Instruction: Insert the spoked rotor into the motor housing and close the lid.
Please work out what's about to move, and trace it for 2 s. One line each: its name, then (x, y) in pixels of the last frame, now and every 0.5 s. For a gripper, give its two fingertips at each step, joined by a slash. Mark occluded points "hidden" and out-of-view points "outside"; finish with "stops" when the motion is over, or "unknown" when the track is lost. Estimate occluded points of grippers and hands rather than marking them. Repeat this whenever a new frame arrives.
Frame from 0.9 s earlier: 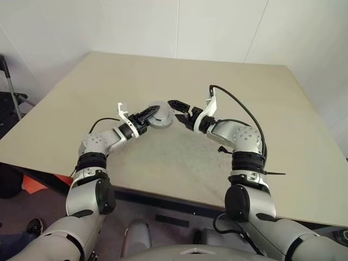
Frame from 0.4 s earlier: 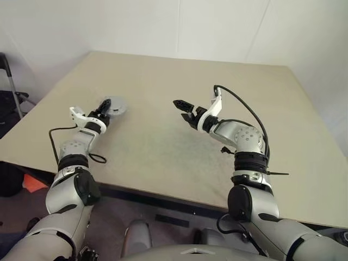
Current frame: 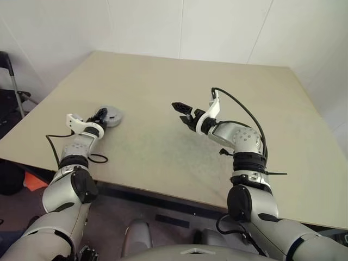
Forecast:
round silver motor housing with lid: (109, 116) (104, 119) (111, 116) (102, 120) (103, 120)
left gripper: (105, 109)/(105, 120) (85, 99)/(83, 115) (134, 86)/(119, 85) (169, 117)/(156, 105) (170, 120)/(157, 107)
right gripper: (171, 104)/(179, 116) (171, 105)/(179, 118) (203, 96)/(221, 91) (220, 114)/(237, 108) (221, 121)/(238, 113)

